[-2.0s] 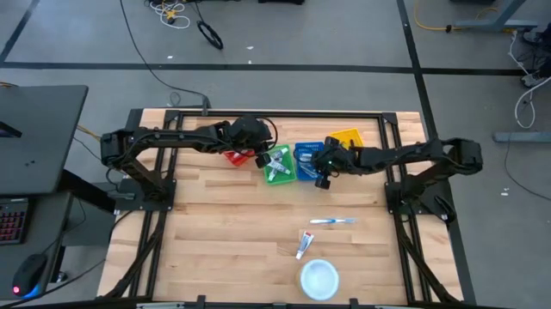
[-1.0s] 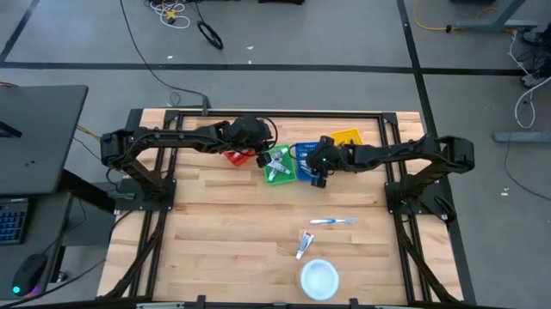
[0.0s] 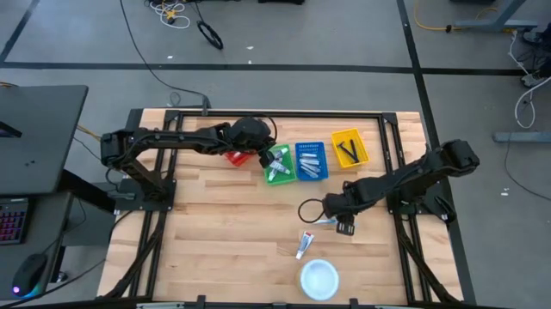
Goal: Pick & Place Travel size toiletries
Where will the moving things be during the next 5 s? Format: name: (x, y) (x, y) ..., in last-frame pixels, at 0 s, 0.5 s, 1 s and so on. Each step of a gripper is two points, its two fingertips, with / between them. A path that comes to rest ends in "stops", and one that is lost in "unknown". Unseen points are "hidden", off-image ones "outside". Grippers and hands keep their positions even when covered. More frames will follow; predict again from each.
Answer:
blue and white toothbrush: (332, 221) (332, 221) (332, 221) (332, 221) hidden (294, 174) (292, 173) (292, 174) (288, 177) (285, 180) (284, 179)
robot's left gripper: (274, 140)/(276, 143) (276, 141)/(278, 144) (278, 139)/(280, 142) (277, 139)/(279, 143) (279, 144)/(281, 147) (282, 156)/(283, 159) (282, 155)/(282, 160) (283, 159)/(282, 168) (286, 162)/(283, 172) (288, 172)/(283, 181) (286, 178)/(282, 187)
robot's right gripper: (341, 217)/(342, 209) (342, 215)/(343, 207) (337, 225)/(338, 216) (337, 224)/(338, 217) (329, 211)/(329, 209) (309, 182)/(310, 180) (302, 164)/(303, 162) (296, 179)/(297, 176) (297, 181)/(298, 179) (286, 183)/(286, 182) (285, 183)/(285, 182)

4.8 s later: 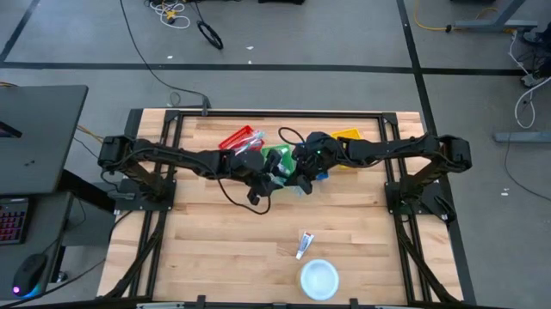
blue and white toothbrush: (283, 180) (284, 177) (285, 175) (284, 172) (284, 170) stops
robot's left gripper: (288, 178)/(283, 187) (284, 177)/(282, 182) (283, 177)/(282, 180) (280, 174)/(279, 176) stops
robot's right gripper: (285, 184)/(285, 182) (284, 183)/(285, 182) (285, 183)/(285, 182) (283, 175)/(284, 173) (283, 177)/(284, 175) (283, 176)/(283, 174) (283, 176)/(283, 174) (283, 177)/(283, 175) (283, 176)/(283, 174) stops

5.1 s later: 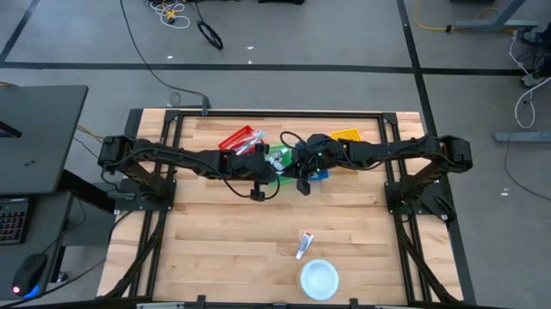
blue and white toothbrush: (281, 167) (278, 166) (275, 164) (268, 159) (255, 149) (246, 140) stops
robot's left gripper: (279, 174)/(279, 175) (279, 175)/(279, 176) (276, 172)/(276, 173) (272, 174)/(271, 175) (247, 153)/(247, 154) (247, 137)/(247, 138) (244, 139)/(246, 141) (251, 132)/(254, 136) (265, 159)/(267, 165) (276, 204)/(275, 211) (293, 229)/(293, 237)
robot's right gripper: (282, 173)/(282, 171) (282, 178)/(282, 176) (280, 170)/(280, 168) (279, 168)/(280, 166) (291, 152)/(292, 150) (302, 160)/(303, 158) (296, 161)/(297, 158) (293, 162)/(293, 160) (299, 182)/(299, 180) (311, 207)/(311, 205) (325, 220)/(325, 218)

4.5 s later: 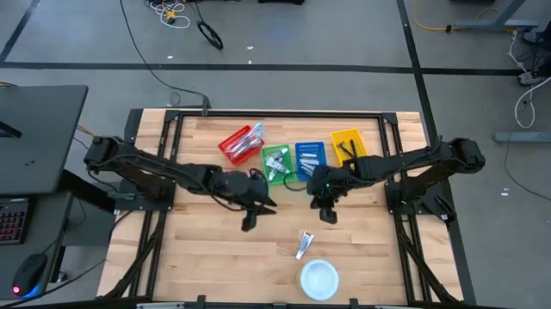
small white toothpaste tube: (305, 245) (305, 245) (305, 245) (305, 244) (307, 243) (307, 243) (307, 243) (307, 243) (305, 242) (297, 239) (293, 238)
robot's left gripper: (276, 204)/(275, 211) (293, 229)/(293, 237) (299, 246)/(299, 256) (299, 246)/(299, 257) (298, 238)/(299, 249) (304, 248)/(302, 260) (306, 241)/(306, 253) (303, 241)/(305, 252) (300, 240)/(302, 251) (273, 215)/(278, 225) (278, 217)/(281, 228)
robot's right gripper: (311, 207)/(311, 205) (325, 220)/(325, 218) (322, 224)/(321, 222) (317, 219)/(317, 216) (316, 220)/(316, 217) (340, 230)/(340, 228) (336, 238)/(336, 235) (323, 234)/(322, 232) (321, 241)/(320, 239) (307, 245)/(307, 242) (292, 218)/(292, 216)

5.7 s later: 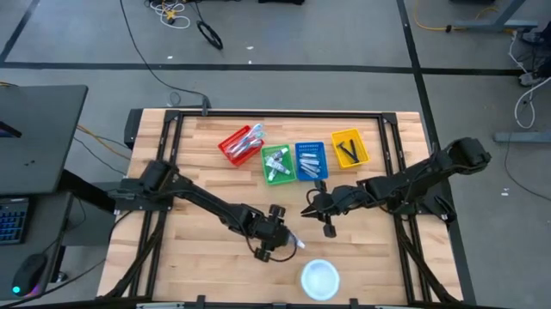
small white toothpaste tube: (293, 238) (293, 237) (294, 229) (289, 179) (283, 164) stops
robot's left gripper: (286, 231)/(282, 242) (292, 230)/(288, 239) (291, 226)/(290, 229) (281, 181)/(281, 184) (274, 160)/(275, 163) (275, 161)/(278, 169) (238, 155)/(241, 165) (223, 177)/(223, 187) stops
robot's right gripper: (302, 216)/(302, 213) (302, 216)/(302, 213) (307, 219)/(306, 216) (319, 210)/(318, 208) (318, 208)/(317, 206) (320, 214)/(319, 211) (318, 209)/(318, 207) stops

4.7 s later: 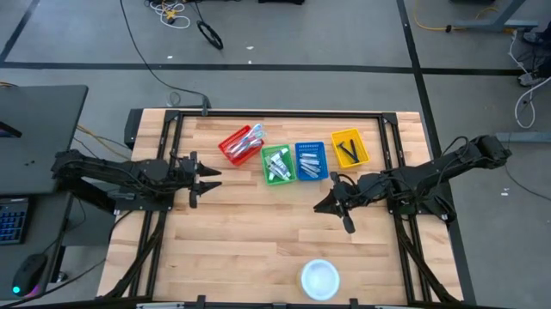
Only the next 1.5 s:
robot's right gripper: (315, 211)/(314, 208) (312, 200)/(312, 198) stops

